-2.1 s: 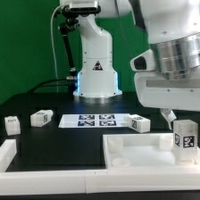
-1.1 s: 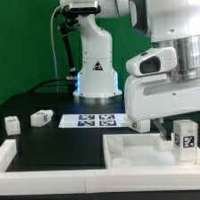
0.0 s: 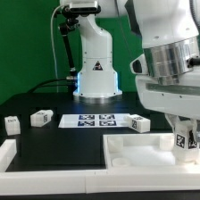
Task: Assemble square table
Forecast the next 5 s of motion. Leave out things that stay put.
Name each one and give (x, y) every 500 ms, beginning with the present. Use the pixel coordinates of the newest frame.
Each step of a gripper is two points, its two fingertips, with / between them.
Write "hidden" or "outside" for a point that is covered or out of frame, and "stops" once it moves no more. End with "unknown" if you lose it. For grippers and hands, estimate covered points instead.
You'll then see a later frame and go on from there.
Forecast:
gripper: (184, 136)/(195, 139) (185, 135)/(197, 139) (175, 134)/outside (169, 138)/outside (177, 138)/(198, 135) (176, 137)/(193, 138) (182, 135)/(190, 140) (179, 132)/(198, 140) (171, 135)/outside (169, 139)/outside (177, 138)/(195, 138)

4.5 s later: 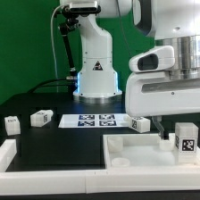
gripper: (169, 139)/outside (177, 138)/(195, 138) (180, 136)/(192, 140) (184, 135)/(189, 141) (176, 136)/outside (169, 140)/outside (179, 140)/outside (179, 139)/(196, 140) (183, 137)/(194, 142) (187, 137)/(189, 144) (188, 134)/(189, 148)

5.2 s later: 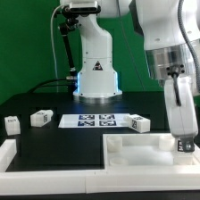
gripper: (188, 133)/(190, 147) (188, 112)/(191, 124) (188, 112)/(193, 123) (181, 99)/(198, 106) (175, 103)/outside (167, 109)/(198, 109) (164, 112)/(197, 108) (153, 119)/(179, 115) (151, 122)/(172, 116) (140, 120)/(158, 114) (135, 118)/(155, 113)

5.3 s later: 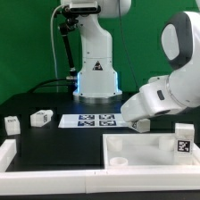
white table leg with tags: (138, 123) (138, 123) (138, 123) (138, 123) (137, 106) (129, 91) (129, 90) (128, 90) (126, 95) (105, 104) (108, 109)
gripper: (136, 120)/(156, 115) (133, 123)/(154, 119) (135, 125)/(150, 122) (138, 124)/(147, 122) (136, 105)/(146, 103) (128, 90)/(139, 88) (123, 72)/(136, 71) (121, 72)/(134, 72) (121, 85)/(135, 83) (86, 87)/(101, 90) (96, 95)/(111, 95)

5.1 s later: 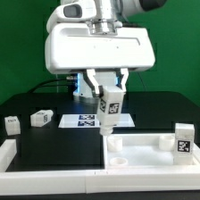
white table leg with tags: (110, 109) (128, 111) (115, 117) (122, 129) (126, 135) (120, 137) (121, 139) (119, 141) stops
gripper: (101, 96)/(116, 95) (124, 98)/(138, 96) (105, 106)/(120, 104) (108, 118)/(124, 115) (116, 124)/(132, 121) (111, 125)/(127, 122) (109, 128)/(125, 125) (109, 130)/(125, 127) (99, 132)/(134, 126) (98, 132)/(133, 126) (101, 131)/(138, 122)

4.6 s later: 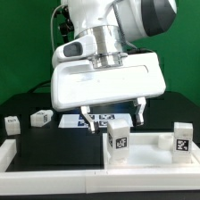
gripper: (98, 132)/(133, 126) (106, 132)/(142, 122) (106, 134)/(141, 120) (104, 135)/(138, 121) (103, 145)/(139, 133) (105, 144)/(127, 137) (110, 142)/(126, 139) (111, 139)/(122, 141) (117, 139)/(124, 142) (113, 136)/(131, 140) (102, 134)/(137, 132)

